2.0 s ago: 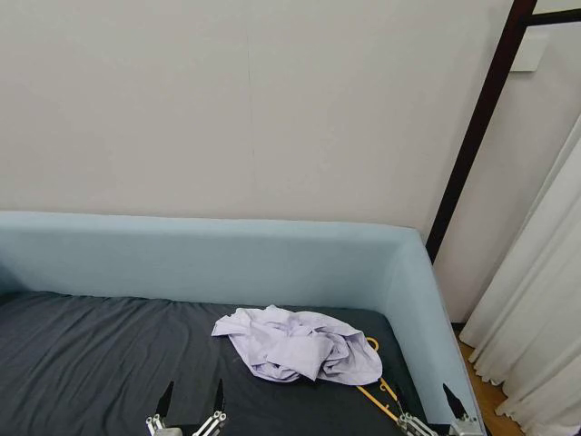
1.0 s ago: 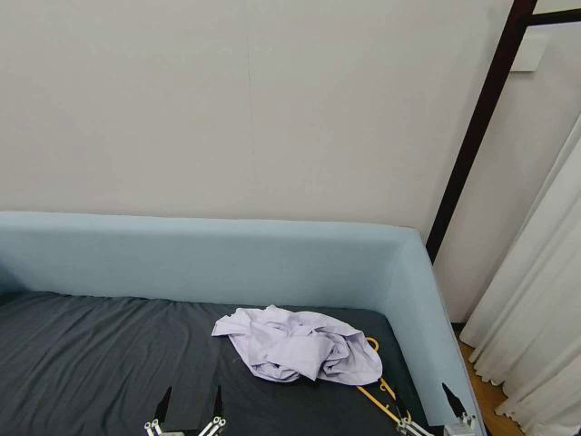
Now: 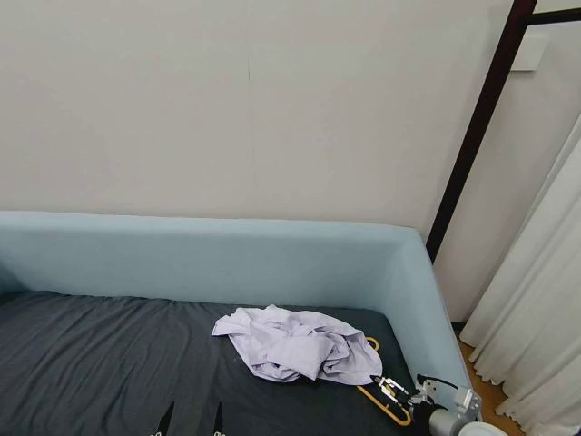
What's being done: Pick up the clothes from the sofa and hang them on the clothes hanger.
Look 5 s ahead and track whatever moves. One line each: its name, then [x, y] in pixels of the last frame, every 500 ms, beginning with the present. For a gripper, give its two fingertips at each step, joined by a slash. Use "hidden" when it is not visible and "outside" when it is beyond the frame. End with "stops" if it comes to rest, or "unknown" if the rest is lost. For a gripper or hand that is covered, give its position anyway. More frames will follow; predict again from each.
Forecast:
lavender shirt: [300, 345] [300, 345] [299, 345] [299, 345] [300, 343] [302, 337] [348, 285] [349, 311] [307, 383] [285, 389] [285, 390]
robot's left gripper: [174, 406]/[217, 405] [171, 410]/[215, 408] [167, 409]/[211, 407] [164, 403]/[208, 400] [164, 402]/[208, 399] [164, 395]/[208, 391] [153, 389]/[198, 384] [152, 391]/[197, 385] [152, 400]/[197, 393] [155, 404]/[198, 396] [154, 405]/[197, 397]
robot's right gripper: [396, 398]/[374, 377] [383, 391]/[363, 370] [373, 382]/[363, 369] [365, 377]/[365, 376] [375, 347]/[375, 347] [383, 280]/[383, 280] [408, 157]/[408, 157] [357, 179]/[357, 179] [267, 287]/[266, 287] [234, 327]/[232, 329] [259, 346]/[245, 360]

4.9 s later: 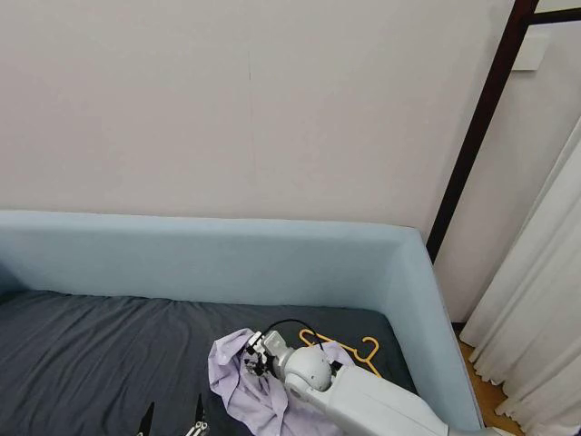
lavender shirt: [285, 391] [283, 389] [283, 389] [283, 389] [283, 389] [283, 389] [284, 388] [284, 387] [285, 387] [285, 387] [285, 377]
robot's left gripper: [154, 405]/[197, 396] [154, 406]/[197, 397] [154, 419]/[196, 416] [150, 424]/[192, 418] [151, 424]/[192, 418] [153, 427]/[194, 421] [155, 426]/[196, 421] [165, 388]/[200, 389] [173, 387]/[205, 390] [185, 388]/[206, 391] [201, 375]/[202, 375]
robot's right gripper: [255, 347]/[244, 358] [283, 338]/[258, 357] [324, 378]/[295, 387] [297, 406]/[268, 416] [285, 406]/[264, 412] [276, 409]/[271, 411] [284, 402]/[284, 402] [292, 400]/[292, 400] [297, 398]/[296, 398] stops

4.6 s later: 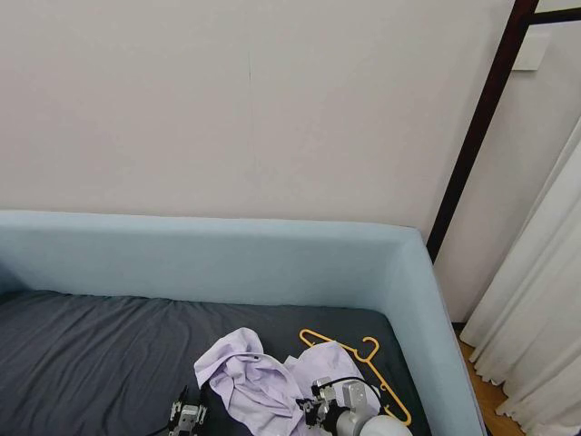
lavender shirt: [285, 387] [285, 374] [284, 362] [284, 349] [276, 290] [263, 263] [264, 269] [269, 291] [263, 340] [264, 362] [266, 366]
robot's left gripper: [186, 388]/[204, 391] [203, 374]/[203, 374] [195, 359]/[195, 359] [188, 287]/[188, 287] [177, 202]/[177, 202] [155, 178]/[155, 178] [182, 177]/[182, 177] [156, 177]/[156, 177] [175, 254]/[176, 255] [210, 305]/[210, 305] [210, 308]/[210, 308]
robot's right gripper: [299, 400]/[299, 400] [299, 401]/[299, 401] [305, 383]/[304, 383] [331, 312]/[331, 312] [362, 215]/[362, 215] [335, 161]/[334, 161] [369, 180]/[369, 180] [360, 194]/[360, 194] [340, 274]/[339, 274] [324, 318]/[324, 318] [321, 325]/[318, 325]

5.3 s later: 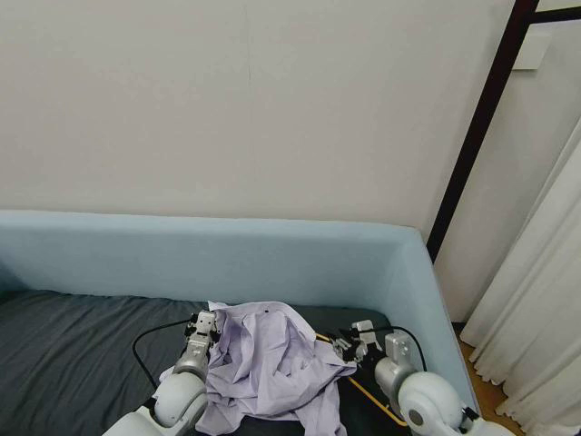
orange clothes hanger: [360, 372] [360, 372] [360, 372] [360, 372] [360, 373] [364, 352] [363, 317] [343, 313] [320, 340] [309, 347] [305, 340]
robot's left gripper: [211, 310]/[211, 310] [215, 316]/[215, 316] [219, 320]/[219, 321] [221, 322]/[221, 322] [222, 322]/[222, 322] [221, 322]/[222, 322] [221, 321]/[222, 321] [219, 317]/[219, 317] [219, 314]/[219, 314] [222, 312]/[222, 312] [240, 316]/[240, 316]
robot's right gripper: [342, 332]/[330, 335] [389, 354]/[362, 363] [390, 368]/[366, 378] [384, 372]/[370, 378] [377, 379]/[376, 379] [383, 365]/[382, 365] [384, 321]/[382, 322] [377, 319]/[375, 320] [359, 337]/[358, 338] [327, 350]/[326, 351] [333, 340]/[332, 341]

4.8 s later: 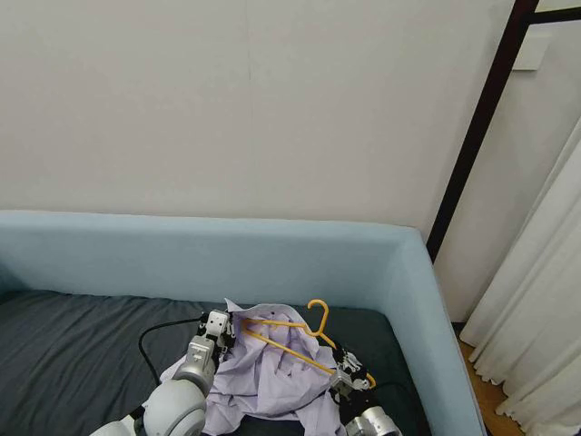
orange clothes hanger: [306, 342] [303, 339] [299, 336] [297, 334] [295, 330] [294, 326] [295, 324] [300, 322] stops
robot's left gripper: [230, 311]/[230, 311] [255, 324]/[255, 324] [277, 323]/[278, 323] [292, 338]/[292, 338] [276, 345]/[285, 352] [251, 317]/[276, 341] [233, 281]/[251, 312] [256, 280]/[261, 313] [273, 296]/[272, 329] [280, 307]/[278, 332] [282, 322]/[281, 329]
robot's right gripper: [335, 344]/[334, 345] [326, 338]/[325, 339] [320, 338]/[319, 339] [318, 330]/[317, 331] [324, 326]/[323, 327] [335, 323]/[334, 324] [317, 317]/[316, 319] [325, 315]/[324, 316] [327, 313]/[326, 314] [326, 316]/[325, 317] [323, 316]/[322, 317]

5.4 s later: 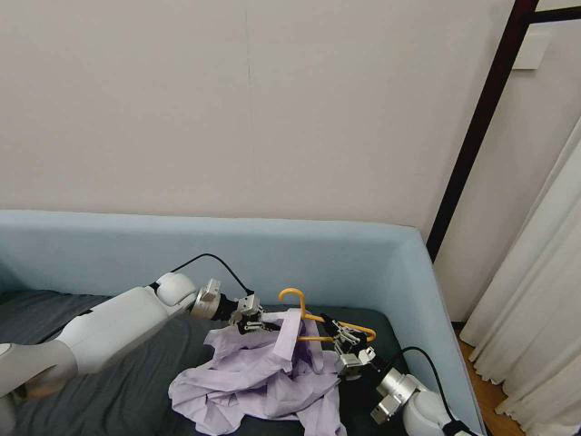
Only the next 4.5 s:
orange clothes hanger: [300, 325] [294, 326] [285, 314] [285, 312] [284, 315] [284, 316] [288, 314] [286, 319] [276, 331] [269, 342]
robot's left gripper: [281, 327]/[281, 328] [274, 325]/[274, 326] [267, 316]/[267, 316] [267, 315]/[267, 315] [266, 318]/[266, 318] [266, 319]/[266, 319] [270, 318]/[270, 318] [268, 314]/[268, 315] [258, 319]/[257, 319] [245, 335]/[245, 335]
robot's right gripper: [324, 317]/[323, 319] [327, 316]/[324, 322] [352, 322]/[332, 343] [356, 361]/[327, 380] [334, 363]/[305, 374] [329, 361]/[306, 367] [321, 361]/[308, 364] [318, 362]/[318, 362] [334, 348]/[334, 348] [341, 324]/[341, 324]

